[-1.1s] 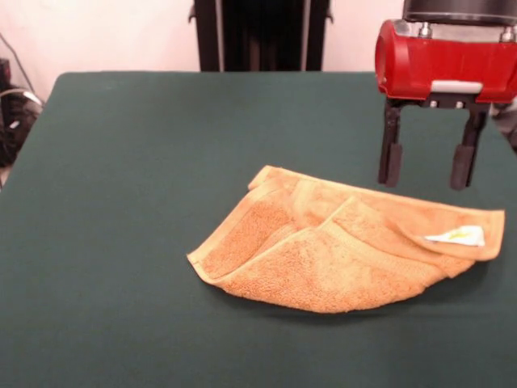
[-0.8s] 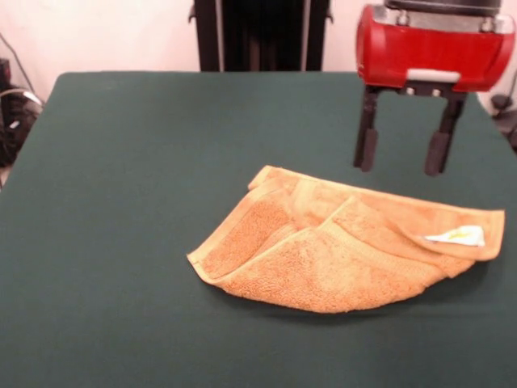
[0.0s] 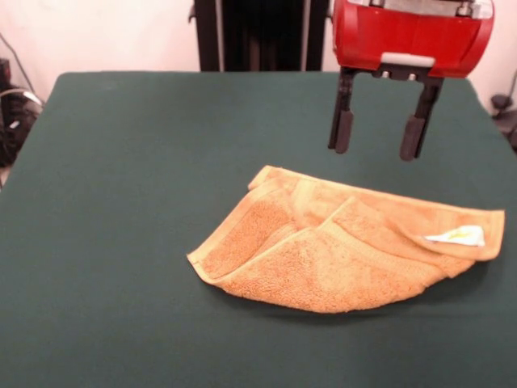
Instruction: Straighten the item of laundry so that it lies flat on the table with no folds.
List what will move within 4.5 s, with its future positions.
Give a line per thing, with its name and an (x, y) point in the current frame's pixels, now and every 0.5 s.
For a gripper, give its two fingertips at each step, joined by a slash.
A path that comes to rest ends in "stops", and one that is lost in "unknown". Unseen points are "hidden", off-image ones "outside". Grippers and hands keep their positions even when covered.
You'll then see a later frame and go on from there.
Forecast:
gripper: (401, 156)/(350, 150) (401, 157)/(350, 151) (401, 157)/(350, 151) (399, 162)/(349, 155) (390, 184)/(344, 178) (384, 200)/(340, 195) (377, 204)/(337, 199) (370, 186)/(334, 181) (371, 194)/(336, 189) (385, 235)/(347, 232)

